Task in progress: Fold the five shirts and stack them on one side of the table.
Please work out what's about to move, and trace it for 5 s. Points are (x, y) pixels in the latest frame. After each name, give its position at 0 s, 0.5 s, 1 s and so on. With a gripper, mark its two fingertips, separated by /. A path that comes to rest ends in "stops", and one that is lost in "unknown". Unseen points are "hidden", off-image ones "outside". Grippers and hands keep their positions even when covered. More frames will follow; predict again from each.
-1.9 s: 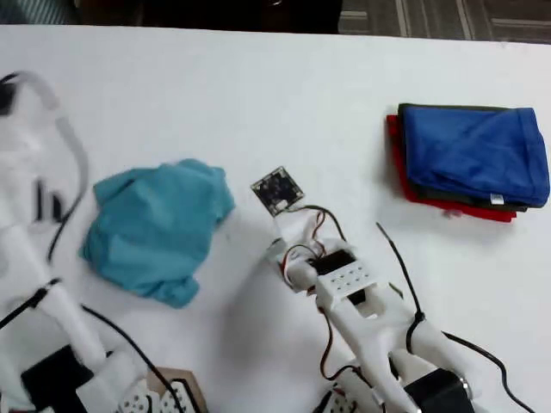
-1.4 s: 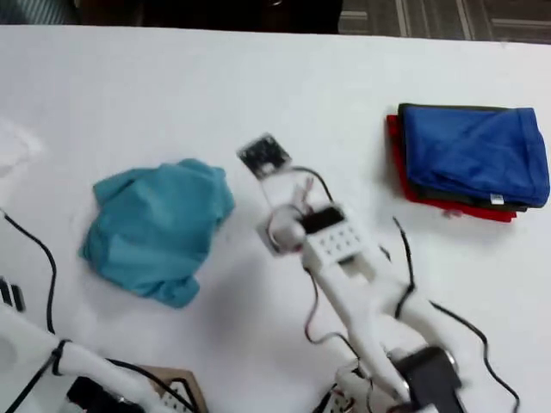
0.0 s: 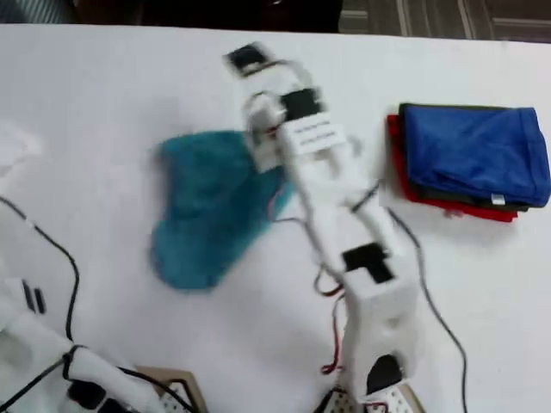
teal shorts with bear print: (220, 200) (277, 199) (300, 199) (300, 199) (300, 199) (300, 198) (305, 187) (311, 184) (316, 183) (321, 181) (325, 179)
left gripper: (38, 297)/(30, 293) (81, 274)/(73, 270) (84, 273)/(76, 269) (60, 286)/(53, 282) (50, 292)/(43, 287) (50, 292)/(43, 287) (57, 295)/(50, 291) (110, 292)/(99, 285) (175, 287)/(159, 276) (230, 277)/(206, 264) (284, 281)/(257, 265)
right gripper: (263, 155)/(271, 151) (327, 155)/(343, 149) (304, 188)/(323, 177) (224, 242)/(242, 225) (193, 255)/(211, 236) (199, 243)/(208, 235) (210, 208)/(216, 201) (266, 152)/(274, 147) (334, 93)/(342, 89) (380, 66)/(389, 63) (392, 67)/(401, 64)

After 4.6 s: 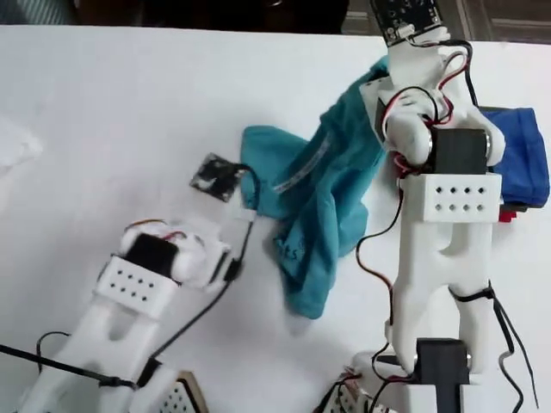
teal shorts with bear print: (322, 181) (325, 179) (330, 176) (329, 176) (331, 162) (329, 139) (312, 139) (293, 150) (280, 155) (272, 150) (284, 155)
left gripper: (238, 274)/(213, 261) (296, 283)/(268, 266) (339, 301)/(308, 278) (312, 299)/(303, 293) (312, 265)/(305, 259) (211, 178)/(205, 173) (165, 143)/(158, 138) (129, 134)/(122, 129) (101, 125)/(92, 120) (72, 105)/(62, 100) (59, 113)/(52, 98)
right gripper: (385, 68)/(393, 65) (394, 67)/(403, 64) (411, 67)/(419, 65) (412, 67)/(420, 65) (417, 62)/(425, 59) (426, 7)/(437, 5) (448, 3)/(459, 3) (446, 3)/(458, 2) (450, 2)/(463, 1) (469, 0)/(484, 0) (508, 2)/(522, 0)

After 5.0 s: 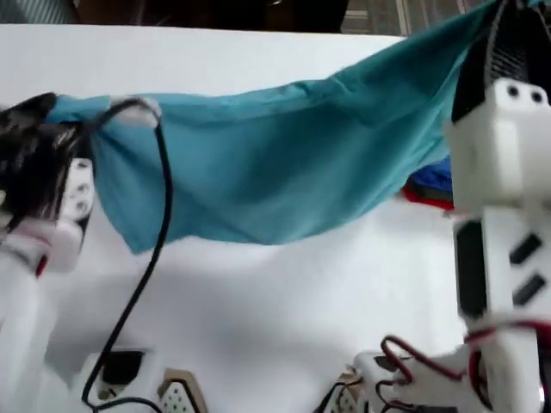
teal shorts with bear print: (284, 155) (303, 225) (310, 228) (315, 247) (305, 231) (281, 196) (259, 187) (253, 187) (257, 197) (268, 211) (274, 219)
left gripper: (59, 113)/(52, 98) (31, 155)/(21, 133) (36, 176)/(27, 157) (46, 211)/(36, 193) (69, 195)/(59, 184) (99, 150)/(91, 145) (118, 117)/(111, 112) (121, 94)/(115, 89) (134, 111)/(127, 107) (145, 146)/(138, 142) (147, 171)/(140, 167)
right gripper: (508, 2)/(522, 0) (548, 139)/(549, 132) (548, 142)/(549, 135) (548, 169)/(549, 162) (514, 100)/(524, 99) (441, 17)/(455, 19) (368, 23)/(377, 21) (341, 39)/(350, 38) (329, 75)/(343, 74) (331, 103)/(350, 102) (348, 118)/(363, 117)

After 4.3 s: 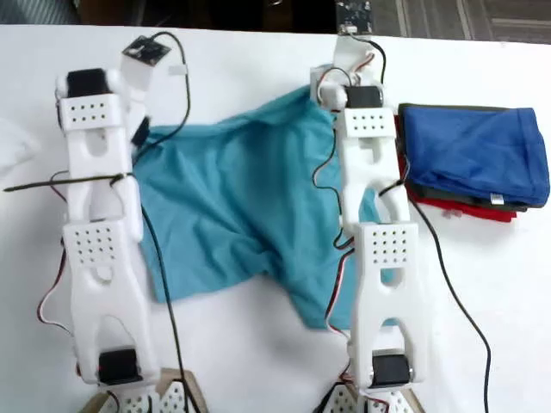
teal shorts with bear print: (265, 208) (271, 216) (278, 224) (284, 232) (284, 237) (284, 242) (282, 244) (276, 244) stops
left gripper: (145, 136)/(138, 132) (146, 161)/(139, 157) (148, 186)/(141, 182) (150, 212)/(143, 206) (156, 237)/(150, 232) (163, 263)/(156, 258) (152, 283)/(144, 276) (144, 282)/(127, 266) (136, 237)/(116, 222) (142, 228)/(123, 217) (148, 227)/(130, 219)
right gripper: (325, 96)/(344, 96) (342, 112)/(358, 111) (358, 127)/(371, 126) (375, 143)/(385, 141) (375, 187)/(385, 185) (375, 232)/(385, 229) (373, 250)/(386, 246) (376, 235)/(393, 230) (340, 210)/(359, 200) (303, 179)/(325, 169) (315, 176)/(330, 170)

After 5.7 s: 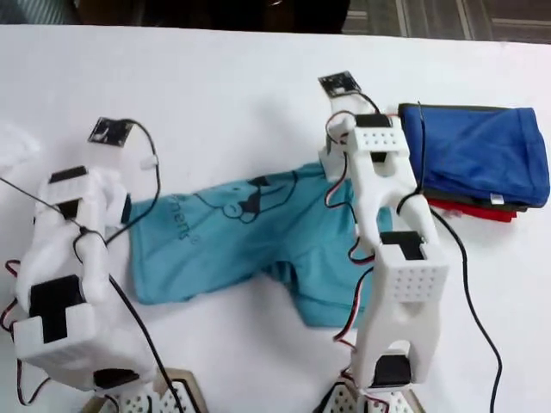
left gripper: (128, 213)/(121, 208) (148, 229)/(137, 223) (148, 252)/(138, 245) (148, 274)/(139, 268) (146, 275)/(134, 267) (143, 277)/(130, 270) (148, 277)/(135, 270) (154, 276)/(140, 270) stops
right gripper: (330, 169)/(338, 166) (333, 156)/(346, 152) (340, 185)/(352, 181) (348, 215)/(358, 210) (343, 216)/(359, 206) (325, 288)/(340, 274) (329, 300)/(340, 283) (332, 313)/(341, 292) (335, 319)/(340, 298) (335, 322)/(338, 301) (332, 318)/(334, 303)

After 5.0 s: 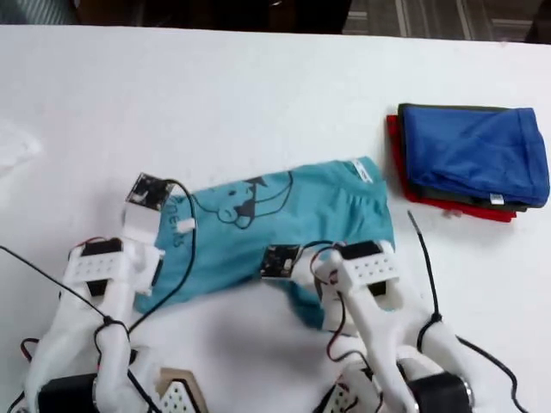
teal shorts with bear print: (271, 240) (271, 245) (271, 245) (271, 245) (271, 245) (271, 245) (270, 245) (269, 244) (268, 239) (261, 232) (260, 227)
right gripper: (332, 318)/(334, 303) (332, 319)/(333, 309) (335, 318)/(336, 299) (323, 335)/(324, 313) (321, 335)/(322, 313) (321, 331)/(322, 313) (320, 319)/(321, 311) (317, 308)/(318, 300) (324, 252)/(325, 244) (332, 191)/(335, 183) (345, 157)/(352, 147)

